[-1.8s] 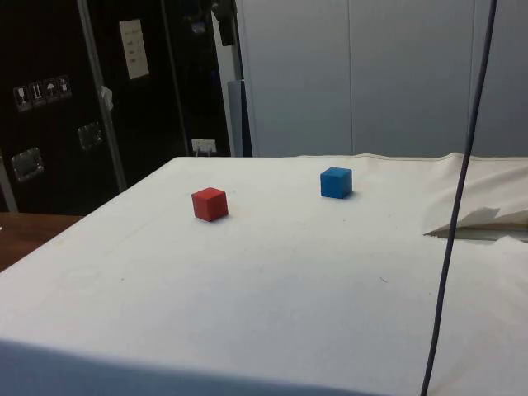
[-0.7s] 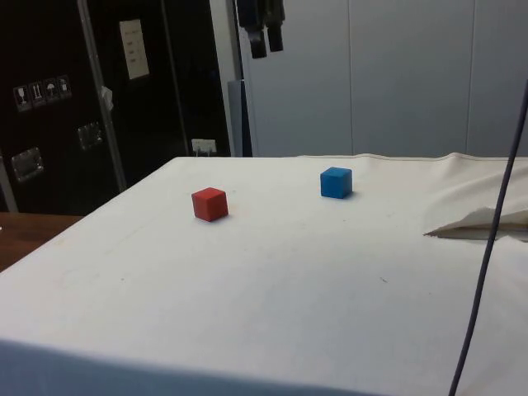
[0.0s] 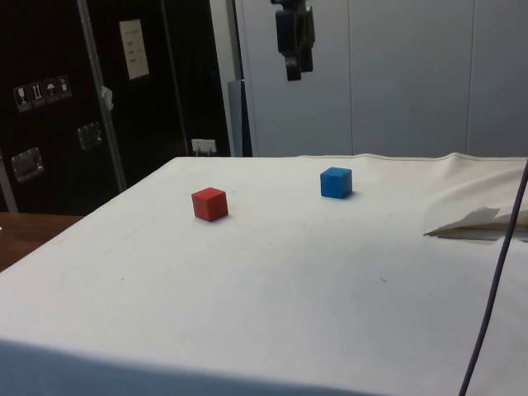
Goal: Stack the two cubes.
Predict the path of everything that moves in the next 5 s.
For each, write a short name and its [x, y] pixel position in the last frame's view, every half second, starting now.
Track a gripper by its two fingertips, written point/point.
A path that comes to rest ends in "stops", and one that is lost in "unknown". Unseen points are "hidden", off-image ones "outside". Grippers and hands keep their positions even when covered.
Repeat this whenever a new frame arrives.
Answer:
robot gripper: [295, 79]/[307, 70] [307, 96]/[319, 85] [311, 111]/[325, 99] [312, 123]/[327, 110] [318, 134]/[334, 120] [326, 144]/[344, 129] [330, 155]/[348, 139] [332, 166]/[350, 148] [331, 171]/[350, 153] [330, 177]/[349, 161] [331, 182]/[350, 166]

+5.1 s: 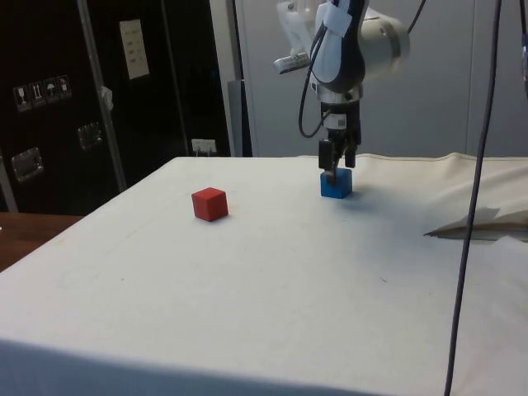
blue cube: [336, 182] [336, 182] [336, 182] [336, 182] [328, 172] [313, 159] [295, 150] [277, 141] [255, 135] [235, 135] [219, 140]
robot gripper: [331, 183]/[350, 167] [327, 184]/[346, 167] [326, 189]/[344, 172] [330, 190]/[341, 177] [321, 179]/[333, 167] [306, 165]/[318, 153] [288, 156]/[301, 145] [270, 146]/[284, 136] [248, 140]/[263, 130] [227, 140]/[242, 129] [210, 145]/[226, 134]

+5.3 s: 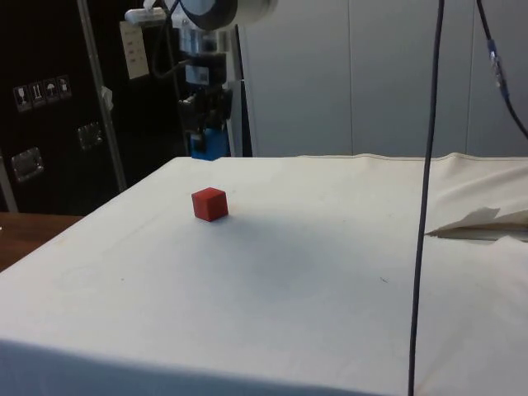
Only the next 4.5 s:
blue cube: [210, 144] [205, 155] [202, 165] [205, 176] [206, 180] stops
robot gripper: [200, 150]/[218, 139] [196, 161]/[214, 149] [193, 172]/[211, 159] [197, 182]/[214, 169] [196, 187]/[214, 173] [196, 191]/[213, 177] [190, 181]/[213, 165] [185, 171]/[213, 154] [180, 146]/[209, 131] [176, 125]/[205, 112]

